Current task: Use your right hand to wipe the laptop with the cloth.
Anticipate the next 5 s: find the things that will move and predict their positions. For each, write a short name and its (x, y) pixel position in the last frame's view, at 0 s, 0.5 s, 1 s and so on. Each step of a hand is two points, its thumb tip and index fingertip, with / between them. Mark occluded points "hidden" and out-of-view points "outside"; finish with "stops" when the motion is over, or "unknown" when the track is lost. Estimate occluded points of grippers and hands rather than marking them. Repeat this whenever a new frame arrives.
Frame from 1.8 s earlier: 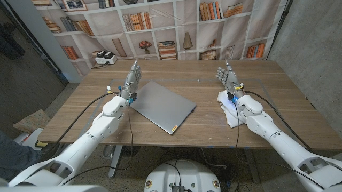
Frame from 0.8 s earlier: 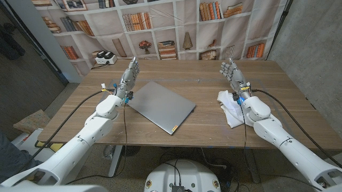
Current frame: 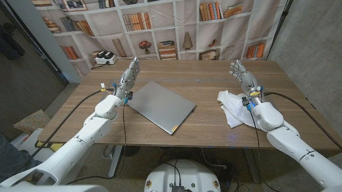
left robot hand: (136, 57)/(138, 62) (135, 57)/(138, 61) (136, 57)/(138, 61) (138, 58)/(140, 62) (139, 58)/(141, 62) (141, 59)/(143, 62) (143, 59)/(145, 62) stops
right robot hand: (237, 60)/(231, 64) (239, 65)/(236, 67) (238, 70)/(239, 69) (237, 77)/(241, 73) (236, 83)/(243, 77) (234, 89)/(242, 83) (231, 95)/(241, 87) (229, 100)/(239, 90) (227, 104)/(237, 94) (228, 107)/(236, 96) (229, 109)/(235, 98)

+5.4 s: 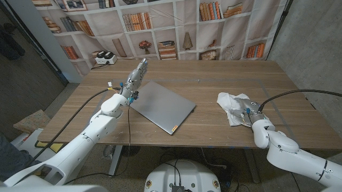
white cloth: (238, 109) (237, 109) (236, 110) (234, 108) (227, 104) (213, 102) (199, 102) (186, 104) (177, 107) (172, 110) (169, 111)
left robot hand: (145, 59)/(147, 62) (143, 58)/(145, 61) (141, 57)/(144, 60) (141, 56)/(144, 59) (142, 56)/(145, 59) (143, 57)/(146, 59) (142, 57)/(145, 59) (140, 58)/(143, 60) (139, 57)/(142, 60) stops
right robot hand: (231, 111)/(234, 99) (232, 109)/(233, 100) (231, 108)/(233, 99) (229, 103)/(231, 95) (222, 99)/(224, 90) (209, 96)/(208, 87) (196, 97)/(193, 88) (184, 98)/(178, 90) (175, 101)/(168, 94) (170, 105)/(163, 99) (168, 108)/(161, 102)

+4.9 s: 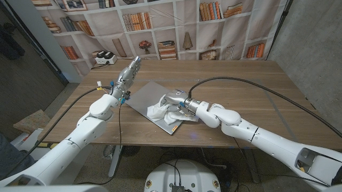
white cloth: (170, 111) (167, 109) (162, 107) (158, 105) (163, 107) (170, 109) (176, 111) (171, 110) (163, 107) (158, 105) (164, 107)
right robot hand: (168, 108)/(161, 102) (165, 107)/(158, 102) (160, 105)/(152, 100) (156, 103)/(148, 98) (161, 104)/(153, 100) (168, 107)/(160, 102) (174, 109)/(166, 105) (169, 108)/(161, 103) (160, 105)/(153, 100) (156, 102)/(148, 98) (163, 105)/(155, 100)

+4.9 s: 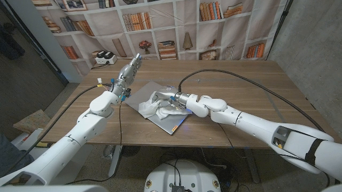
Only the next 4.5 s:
white cloth: (162, 107) (174, 110) (170, 109) (167, 108) (163, 106) (159, 104) (164, 107) (172, 109) (176, 110) (176, 111)
right robot hand: (160, 104)/(152, 100) (172, 108)/(165, 103) (169, 107)/(162, 102) (166, 106)/(160, 100) (162, 105)/(156, 98) (158, 102)/(150, 97) (164, 105)/(157, 98) (170, 107)/(164, 100) (174, 108)/(168, 103) (174, 109)/(168, 103)

